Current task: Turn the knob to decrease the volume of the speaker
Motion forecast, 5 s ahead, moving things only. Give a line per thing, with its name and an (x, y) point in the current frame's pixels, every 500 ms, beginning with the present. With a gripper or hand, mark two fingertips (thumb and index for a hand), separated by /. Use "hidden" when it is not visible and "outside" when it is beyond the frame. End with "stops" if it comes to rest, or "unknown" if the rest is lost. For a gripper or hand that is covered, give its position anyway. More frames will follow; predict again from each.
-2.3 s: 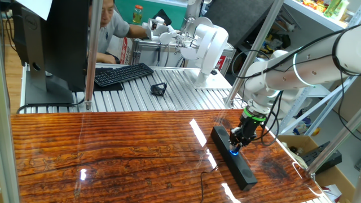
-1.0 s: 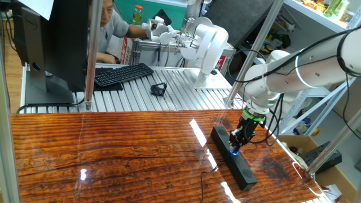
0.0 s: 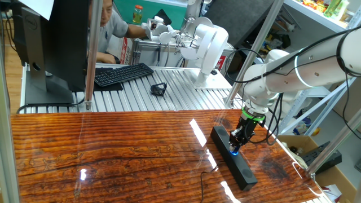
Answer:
human hand on the right: (152, 27)/(156, 29) (152, 27)/(156, 29) (152, 27)/(156, 29) (152, 27)/(156, 29) (152, 26)/(156, 29) (152, 26)/(156, 28) (152, 26)/(156, 28) (152, 26)/(156, 28) (152, 25)/(156, 27) (152, 23)/(157, 25) (152, 19)/(159, 18)
gripper: (231, 151)/(235, 150) (231, 151)/(235, 149) (231, 151)/(235, 149) (231, 151)/(234, 149) (231, 151)/(234, 149) (230, 150)/(234, 149) (230, 150)/(234, 149) (230, 150)/(234, 149) (227, 150)/(236, 148) (228, 146)/(237, 143) (230, 141)/(239, 139)

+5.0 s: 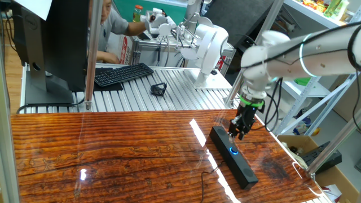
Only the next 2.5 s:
human hand on the left: (117, 60)/(120, 63) (117, 60)/(120, 63) (117, 60)/(120, 63) (117, 60)/(120, 63) (121, 60)/(125, 63) (126, 60)/(134, 59)
human hand on the right: (152, 19)/(159, 18) (145, 19)/(151, 19) (143, 19)/(148, 20) stops
gripper: (230, 141)/(239, 139) (230, 148)/(238, 147) (227, 160)/(236, 160) (227, 170)/(235, 171) (230, 171)/(230, 171) (229, 171)/(229, 171)

